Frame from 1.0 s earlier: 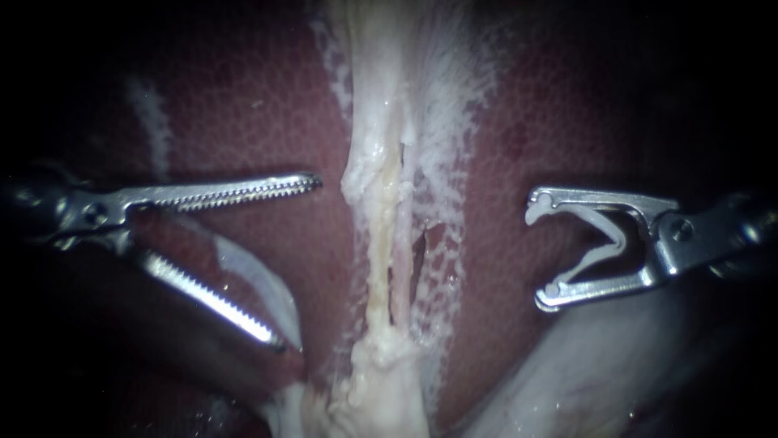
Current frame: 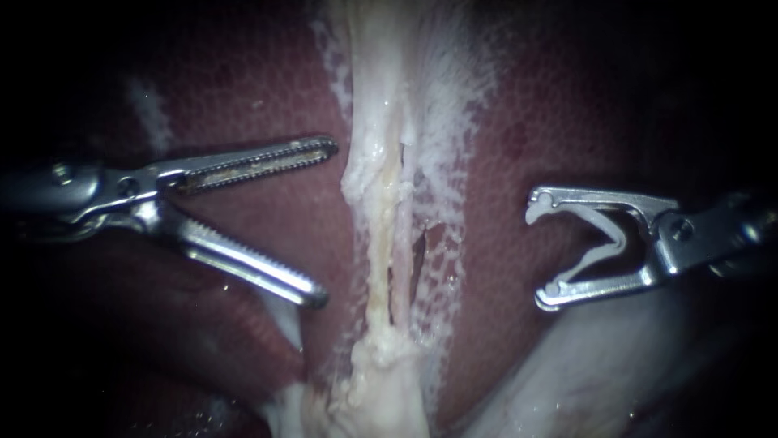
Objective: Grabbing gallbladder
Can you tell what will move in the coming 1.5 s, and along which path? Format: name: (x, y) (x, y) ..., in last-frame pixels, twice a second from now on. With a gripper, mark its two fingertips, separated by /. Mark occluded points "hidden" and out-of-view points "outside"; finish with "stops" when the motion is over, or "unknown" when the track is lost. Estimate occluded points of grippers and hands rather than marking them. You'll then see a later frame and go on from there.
left forceps gripper: (337, 146)/(326, 299) (363, 148)/(360, 277) (379, 155)/(381, 239) (379, 167)/(382, 178)

